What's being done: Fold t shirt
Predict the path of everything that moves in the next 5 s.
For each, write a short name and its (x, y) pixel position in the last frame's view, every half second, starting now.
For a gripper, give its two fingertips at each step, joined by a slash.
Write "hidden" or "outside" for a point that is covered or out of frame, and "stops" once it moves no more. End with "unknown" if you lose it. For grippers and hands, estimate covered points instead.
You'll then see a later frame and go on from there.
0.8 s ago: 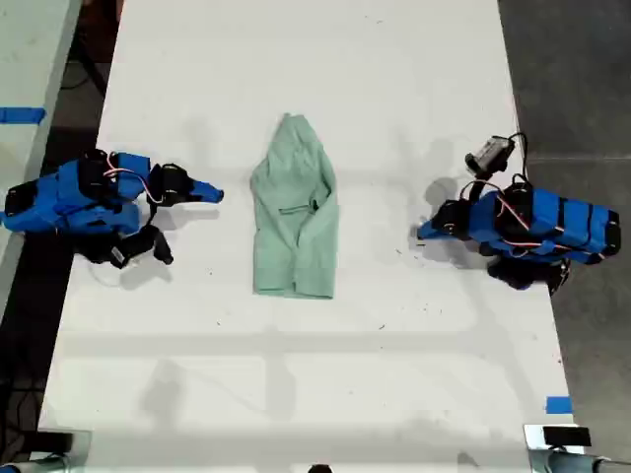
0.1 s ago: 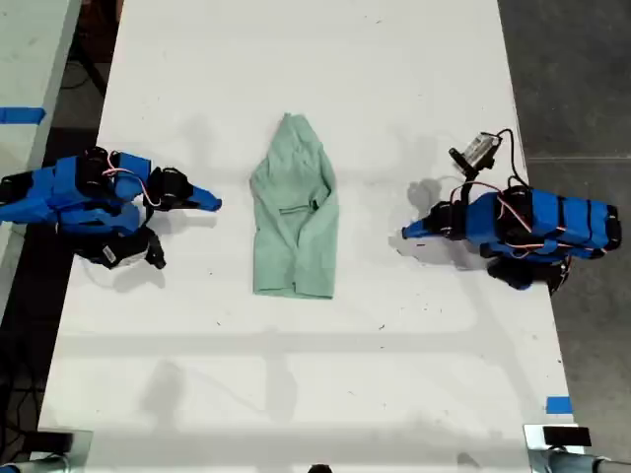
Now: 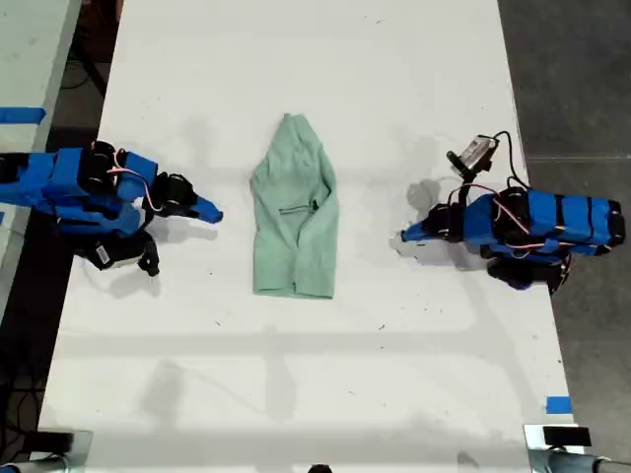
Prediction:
green t-shirt: (295, 211) (295, 211) (295, 211) (294, 214) (300, 166) (301, 157) stops
robot's left gripper: (223, 219)/(224, 219) (257, 259)/(270, 260) (271, 270)/(273, 271) (273, 274)/(273, 274) (276, 164)/(280, 164) (250, 78)/(274, 65) (231, 85)/(240, 81) (194, 248)/(194, 248) (200, 260)/(201, 260) (205, 261)/(208, 263) (205, 261)/(208, 263)
robot's right gripper: (403, 235)/(403, 235) (364, 249)/(375, 251) (328, 265)/(349, 265) (314, 266)/(316, 266) (305, 167)/(308, 168) (364, 83)/(372, 91) (409, 140)/(413, 142) (429, 242)/(431, 242) (428, 268)/(431, 268) (431, 278)/(434, 276) (431, 279)/(434, 276)

